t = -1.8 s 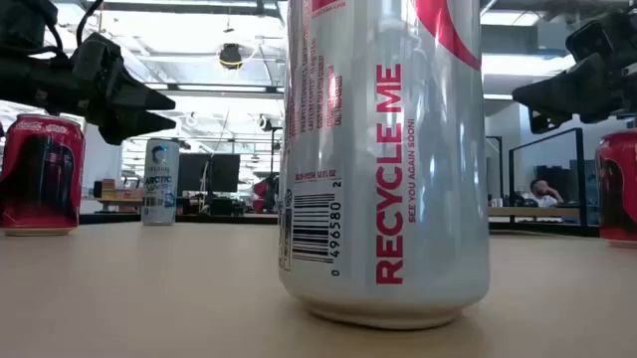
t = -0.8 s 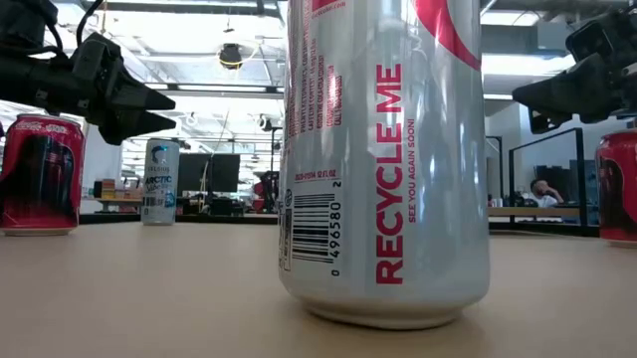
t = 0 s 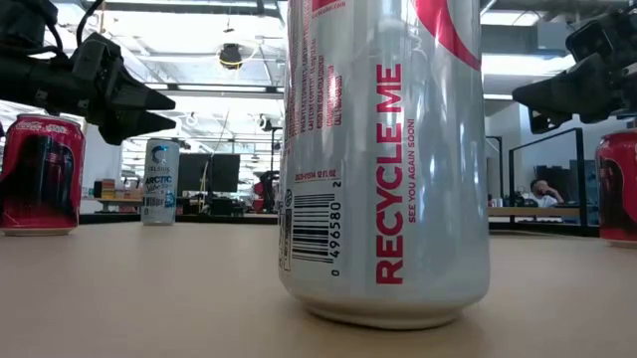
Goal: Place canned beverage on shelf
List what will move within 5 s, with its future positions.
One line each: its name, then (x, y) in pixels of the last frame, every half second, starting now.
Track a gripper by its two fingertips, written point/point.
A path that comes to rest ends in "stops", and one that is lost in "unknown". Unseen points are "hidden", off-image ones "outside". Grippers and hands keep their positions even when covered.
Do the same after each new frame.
robot's left gripper: (174, 123)/(174, 106) (175, 122)/(174, 105) (173, 128)/(175, 98) (176, 107)/(178, 75) (181, 106)/(184, 77) (154, 83)/(157, 60) (109, 103)/(104, 74) (104, 125)/(91, 98) (68, 132)/(40, 111) (67, 142)/(33, 126) (61, 144)/(84, 136)
robot's right gripper: (508, 111)/(506, 112) (508, 111)/(506, 112) (505, 90)/(504, 91) (495, 61)/(494, 62) (476, 52)/(474, 55) (433, 27)/(430, 31) (400, 44)/(398, 47) stops

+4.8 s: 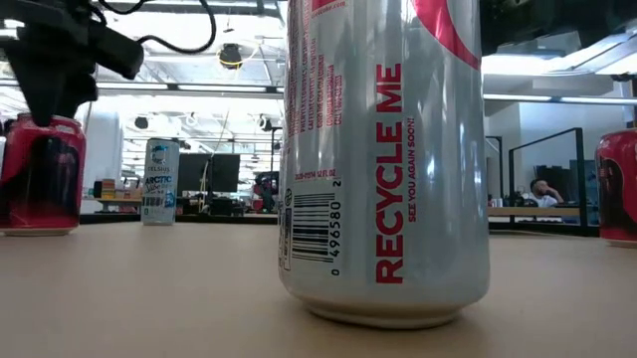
red Coca-Cola can: (42, 175) (56, 164) (70, 154) (86, 147) (106, 159) (125, 170) (131, 172) (148, 177) (146, 183) stops
robot's left gripper: (59, 142)/(51, 129) (73, 144)/(104, 135) (43, 135)/(74, 120) (84, 113)/(107, 92) (101, 134)/(124, 121) (122, 137)/(146, 124) (126, 139)/(150, 126) (145, 142)/(163, 133) (146, 143)/(173, 127) (182, 108)/(175, 87) (173, 134)/(148, 121)
robot's right gripper: (401, 50)/(398, 52) (400, 46)/(398, 48) (400, 44)/(397, 46) (400, 44)/(397, 46) (400, 46)/(398, 48) (401, 43)/(398, 46) (403, 40)/(400, 43) (406, 36)/(402, 39) (406, 36)/(402, 39) (403, 8)/(400, 12) (403, 11)/(400, 15)

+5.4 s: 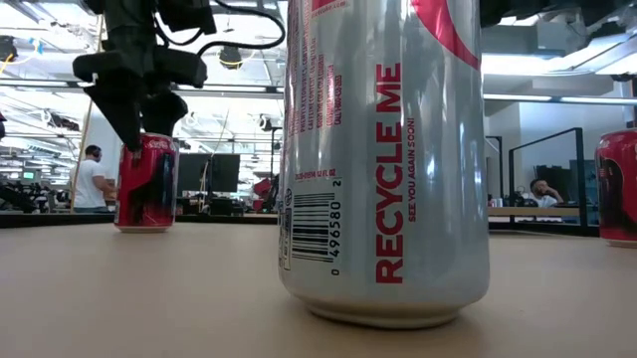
red Coca-Cola can: (146, 183) (141, 180) (115, 171) (81, 187) (46, 202) (46, 202) (40, 203) (46, 203) stops
robot's left gripper: (166, 157)/(138, 147) (148, 157)/(145, 150) (127, 144)/(156, 139) (127, 145)/(168, 140) (109, 141)/(142, 124) (53, 155)/(98, 146) (13, 197)/(66, 190) outside/(42, 185) outside/(17, 188) outside/(15, 203) outside

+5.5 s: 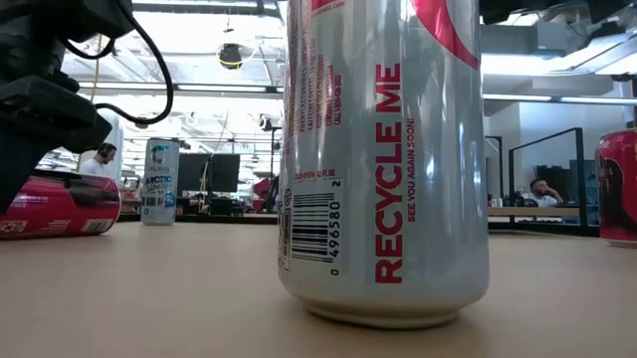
red Coca-Cola can: (47, 204) (79, 178) (100, 168) (114, 169) (126, 171) (138, 173) (149, 175) (155, 174) (161, 175) stops
robot's left gripper: outside (19, 148)/(62, 125) (60, 142)/(100, 116) (85, 147)/(120, 121) (94, 152)/(132, 123) (107, 145)/(153, 105) (113, 149)/(156, 111) (142, 135)/(170, 83) (182, 111)/(180, 66) (207, 112)/(202, 77) (203, 110)/(185, 78)
robot's right gripper: (411, 9)/(407, 12) (409, 7)/(405, 10) outside outside outside outside outside outside outside outside outside

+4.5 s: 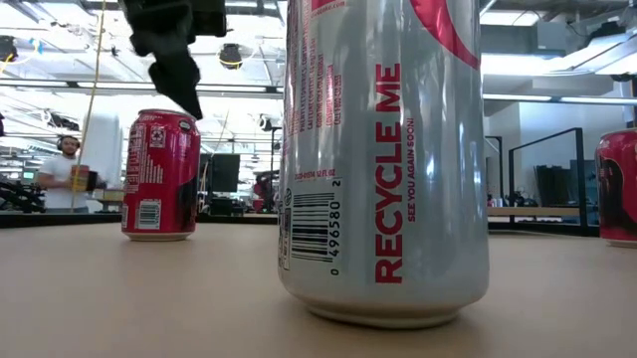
red Coca-Cola can: (161, 175) (161, 175) (161, 175) (158, 174) (156, 173) (165, 171) (149, 171) (142, 159) (142, 162) (142, 169) (153, 172)
robot's left gripper: (207, 112)/(202, 77) (203, 110)/(185, 78) (188, 136)/(157, 110) (182, 148)/(156, 127) (177, 118)/(136, 104) (187, 145)/(125, 134) (183, 147)/(125, 131) (179, 125)/(130, 102) (174, 142)/(128, 120) (175, 141)/(135, 115) (183, 137)/(144, 108)

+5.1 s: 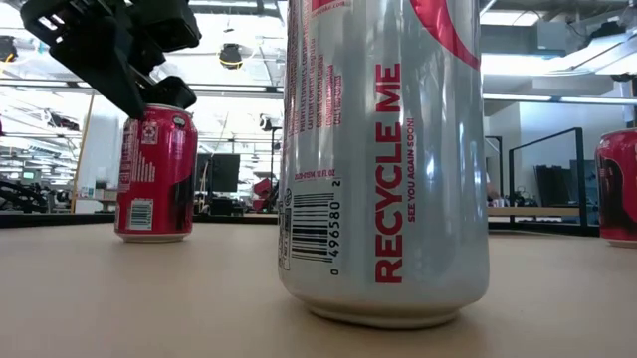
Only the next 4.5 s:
robot's left gripper: (184, 138)/(142, 108) (218, 77)/(198, 34) (161, 106)/(200, 65) (150, 143)/(198, 112) (158, 127)/(201, 97) (164, 136)/(208, 110) (152, 146)/(195, 120) (142, 147)/(173, 123) (148, 146)/(161, 124) (153, 144)/(128, 129)

